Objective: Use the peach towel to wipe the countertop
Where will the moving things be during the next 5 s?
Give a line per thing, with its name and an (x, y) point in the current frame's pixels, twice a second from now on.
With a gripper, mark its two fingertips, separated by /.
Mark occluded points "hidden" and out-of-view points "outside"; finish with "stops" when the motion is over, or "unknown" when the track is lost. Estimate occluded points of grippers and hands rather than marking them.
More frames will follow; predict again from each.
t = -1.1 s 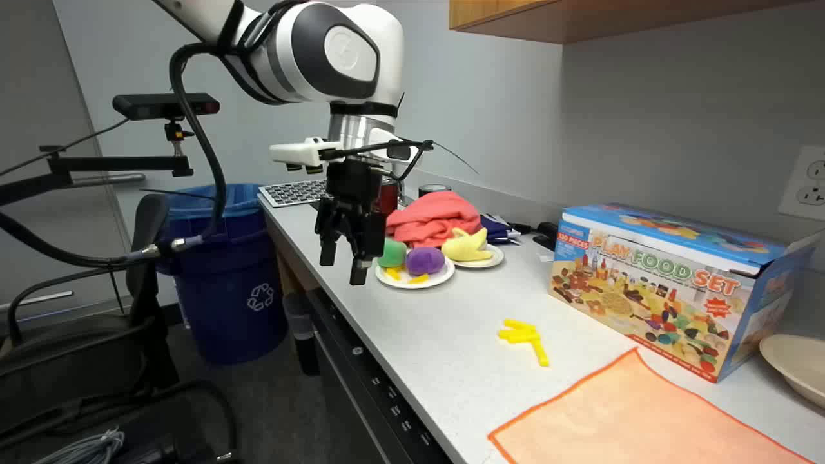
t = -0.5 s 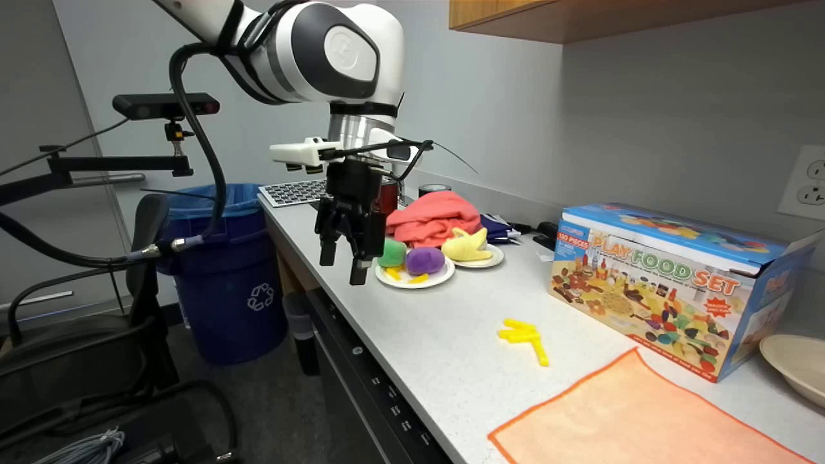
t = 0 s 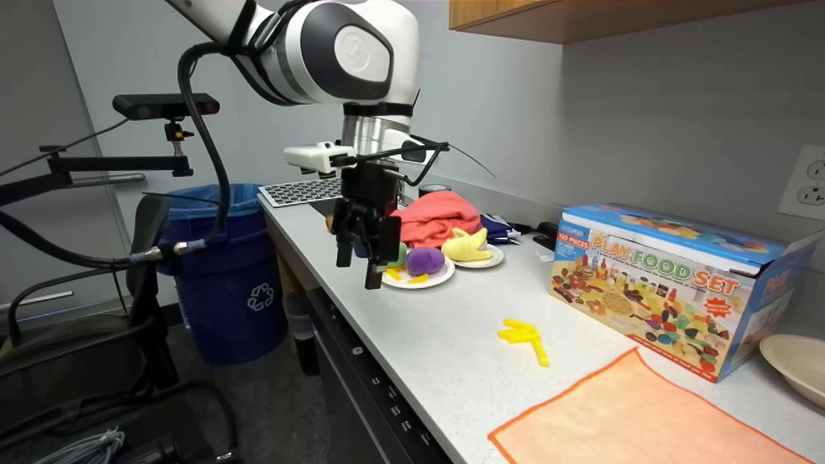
peach towel: (663, 445) (663, 445) (663, 445) (663, 445) (663, 445) (663, 445) (663, 445) (663, 437) (608, 381) (572, 354) (612, 383)
gripper: (373, 287)/(345, 268) (446, 315)/(423, 282) (480, 339)/(460, 300) (500, 350)/(483, 308) (584, 383)/(573, 334) (658, 446)/(654, 390) outside/(666, 425) (660, 451)/(661, 428) (591, 342)/(591, 341) (557, 304)/(557, 302) (606, 356)/(606, 354)

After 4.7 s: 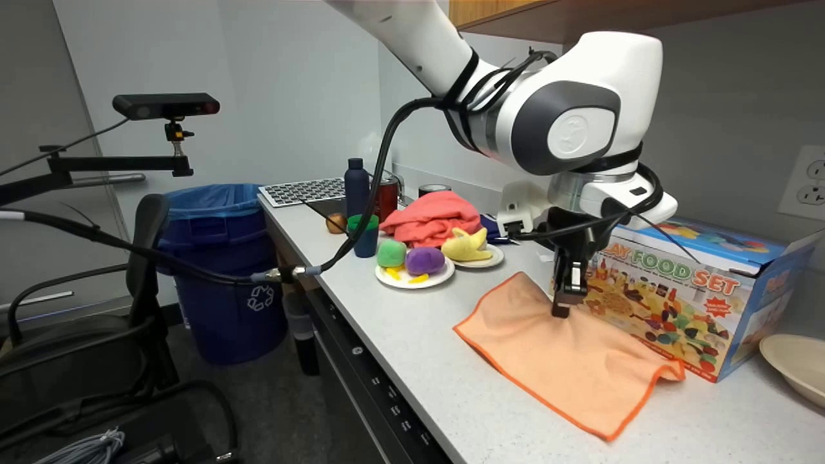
peach towel: (567, 354) (635, 398) (634, 404) (597, 383) (540, 347) (489, 316) (501, 328) (581, 382) (658, 443) (657, 446) (644, 435)
yellow toy fries: hidden (523, 338) (523, 338) hidden hidden hidden hidden (440, 287) stops
gripper: (561, 317)/(561, 316) (624, 368)/(624, 366) (615, 401)/(614, 399) (584, 375)/(584, 373) (527, 335)/(527, 334) (472, 298)/(472, 297) (478, 304)/(478, 303) (561, 360)/(561, 359) (647, 433)/(647, 432) (652, 444)/(652, 442) (607, 406)/(607, 405)

